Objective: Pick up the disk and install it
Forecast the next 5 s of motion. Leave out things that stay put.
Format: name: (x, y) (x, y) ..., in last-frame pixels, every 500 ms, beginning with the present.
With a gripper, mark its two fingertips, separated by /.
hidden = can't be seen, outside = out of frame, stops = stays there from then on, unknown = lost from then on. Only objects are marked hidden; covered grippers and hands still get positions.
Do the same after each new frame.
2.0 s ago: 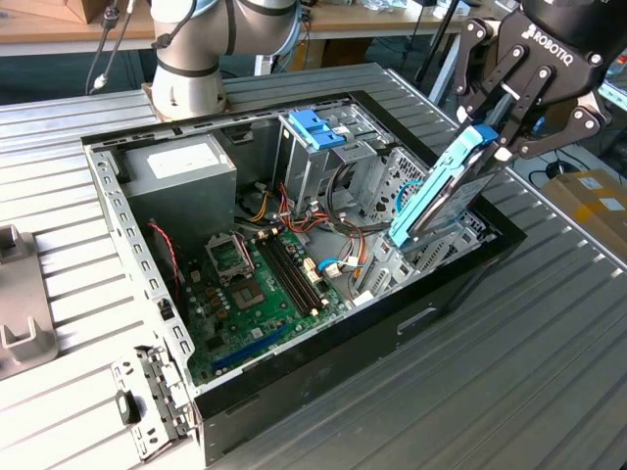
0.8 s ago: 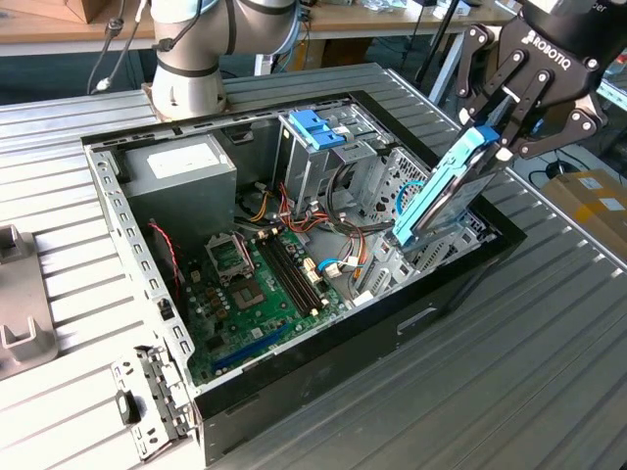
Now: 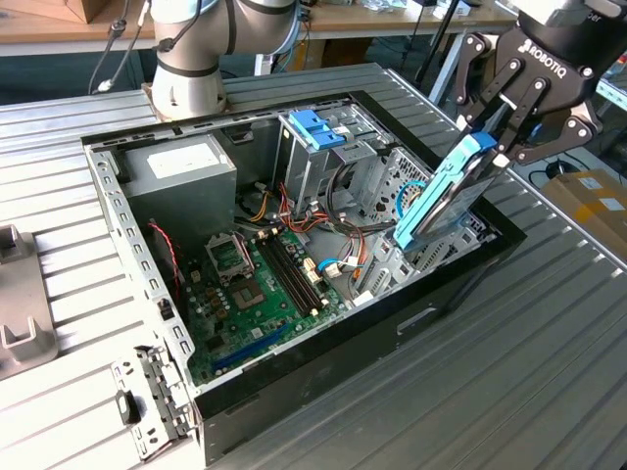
gripper: (463, 152)/(482, 171) (464, 150)/(483, 169) (463, 149)/(481, 168) (459, 147)/(477, 166) (457, 148)/(475, 166) (455, 151)/(473, 169) (452, 155)/(470, 173) (451, 158)/(468, 176) (450, 158)/(468, 176) (449, 159)/(466, 177) (446, 160)/(464, 178)

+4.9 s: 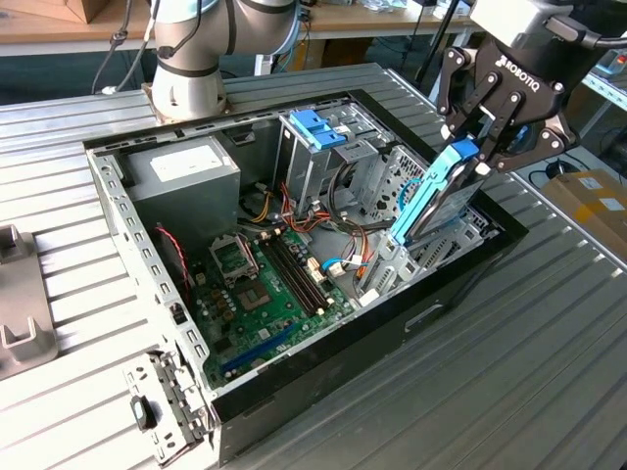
hard disk in blue caddy: (447, 185) (446, 186) (446, 186) (446, 187) (445, 188) (445, 189) (444, 190) (443, 190) (441, 192) (440, 193) (435, 202)
gripper: (447, 160)/(464, 178) (443, 161)/(461, 180) (442, 162)/(459, 180) (441, 163)/(458, 182) (440, 166)/(457, 184) (439, 167)/(457, 185) (439, 168)/(456, 186) (437, 170)/(454, 189) (432, 174)/(449, 192) stops

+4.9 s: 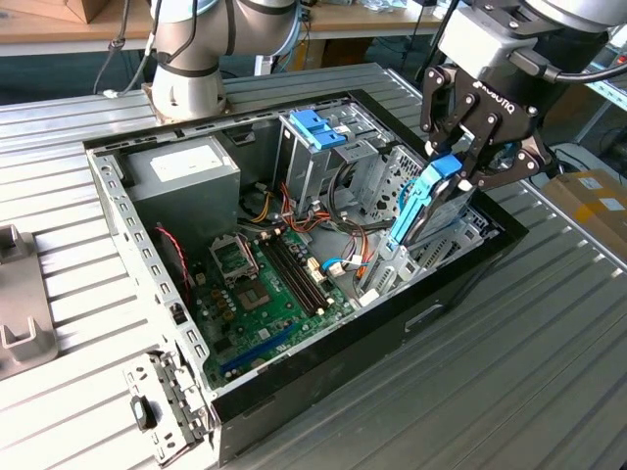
hard disk in blue caddy: (440, 194) (418, 233) (409, 249) stops
gripper: (430, 176)/(447, 194) (427, 173)/(449, 196) (428, 172)/(450, 196) (431, 167)/(453, 190) (433, 174)/(445, 187) (433, 190)/(433, 190) (432, 196)/(432, 196) (435, 197)/(435, 197) (434, 197)/(434, 197) (432, 196)/(432, 196) (430, 200)/(430, 200)

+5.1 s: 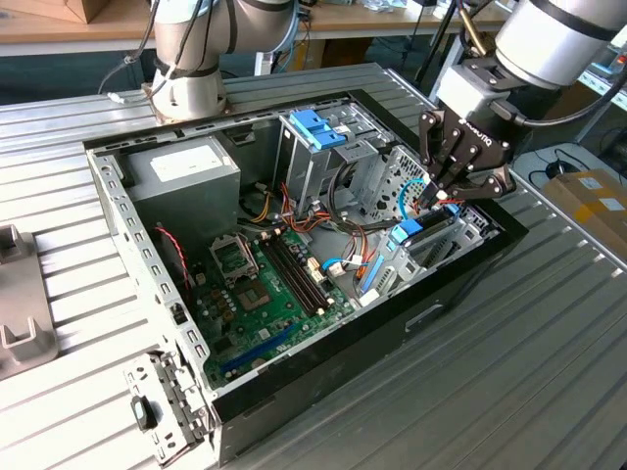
gripper: (429, 201)/(429, 201) (427, 206)/(427, 206) (424, 212)/(424, 212) (422, 217)/(422, 217) (420, 219)/(420, 219) (421, 220)/(421, 220) (419, 221)/(420, 222) stops

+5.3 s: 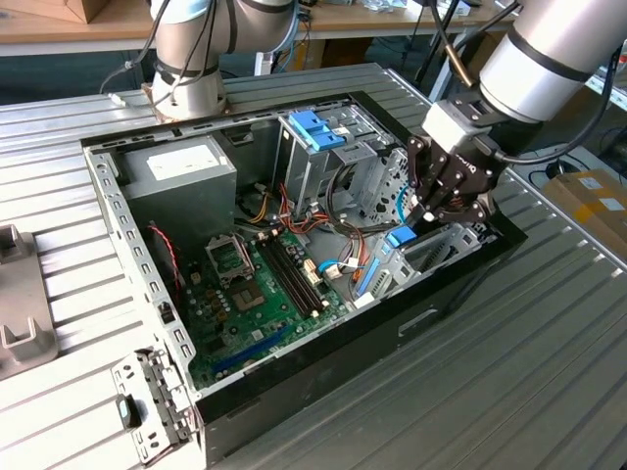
gripper: (418, 220)/(418, 220) (422, 215)/(422, 215) (426, 209)/(426, 209) (429, 204)/(429, 204) (431, 200)/(431, 200) (434, 195)/(434, 196) (435, 193)/(435, 193) (439, 192)/(439, 192) (444, 190)/(444, 190) (453, 186)/(453, 186) (461, 183)/(462, 183)

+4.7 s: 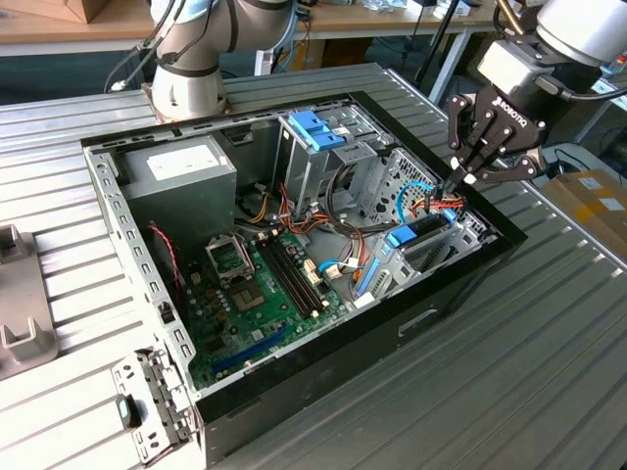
gripper: (456, 185)/(456, 185) (464, 182)/(464, 182) (469, 180)/(469, 180) (473, 179)/(473, 179) (473, 179)/(473, 179) (473, 179)/(473, 179) (473, 178)/(474, 179) (466, 171)/(481, 186) (463, 165)/(487, 190) stops

